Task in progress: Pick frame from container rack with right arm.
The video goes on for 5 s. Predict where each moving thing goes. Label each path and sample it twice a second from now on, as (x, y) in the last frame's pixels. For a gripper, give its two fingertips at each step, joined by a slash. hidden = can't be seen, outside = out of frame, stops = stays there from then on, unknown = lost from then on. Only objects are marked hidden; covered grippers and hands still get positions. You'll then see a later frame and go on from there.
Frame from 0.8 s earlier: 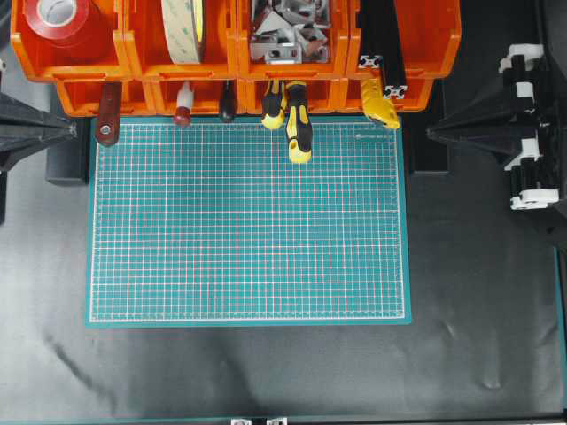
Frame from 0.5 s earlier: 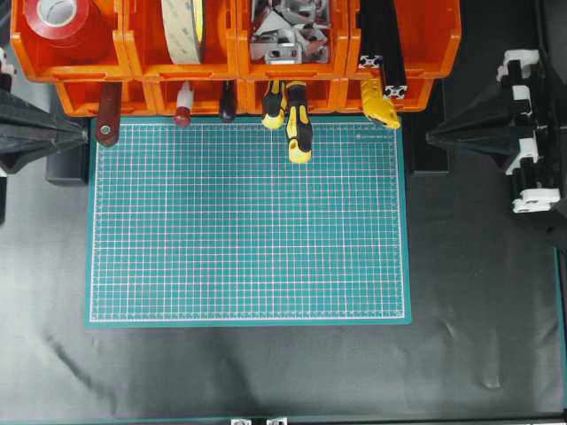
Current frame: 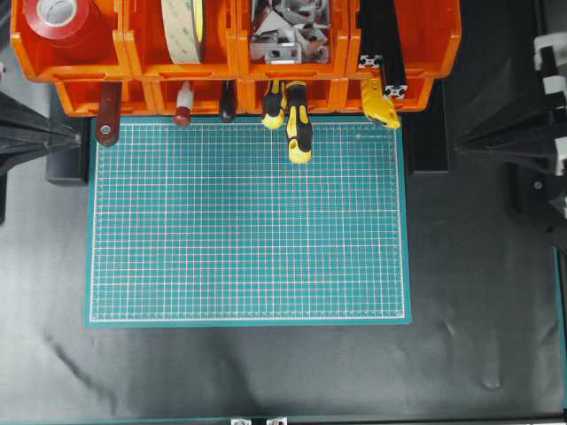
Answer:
black aluminium extrusion frame: (390, 42) (390, 42) (390, 42) (390, 42) (390, 42) (390, 42) (389, 42) (395, 42) (401, 60) (339, 183) (289, 265)
robot's left gripper: (69, 124)/(69, 131) (66, 122)/(65, 130) (53, 119)/(52, 127) (55, 121)/(54, 129) (56, 121)/(55, 129) (52, 121)/(51, 128) (39, 114)/(38, 122) (38, 113)/(37, 120) (37, 112)/(36, 120) outside outside
robot's right gripper: (466, 148)/(464, 137) (438, 154)/(437, 142) (432, 131)/(434, 121) (426, 158)/(437, 95) (397, 135)/(412, 74) (377, 113)/(393, 52) (377, 106)/(385, 69) (381, 101)/(387, 77) (396, 114)/(404, 93) (338, 270)/(340, 260) (313, 339)/(302, 331)

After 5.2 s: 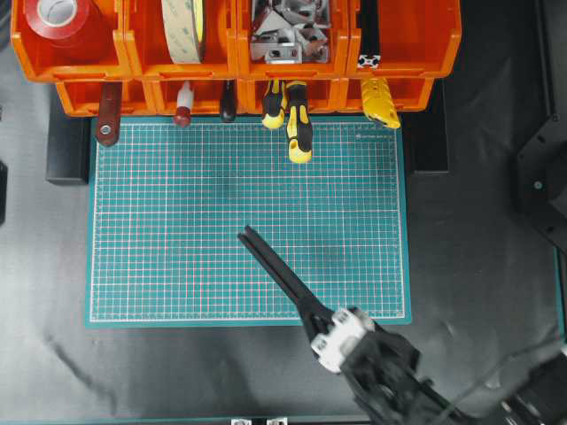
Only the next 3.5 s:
black aluminium extrusion frame: (282, 274) (251, 232) (246, 213) (251, 220) (256, 228) (259, 231) stops
robot's right gripper: (309, 319)/(296, 311) (273, 263)/(259, 251) (265, 248)/(251, 236) (272, 260)/(258, 246) (285, 279)/(254, 247) (300, 298)/(268, 257) (301, 307)/(280, 257) (311, 302)/(302, 238)

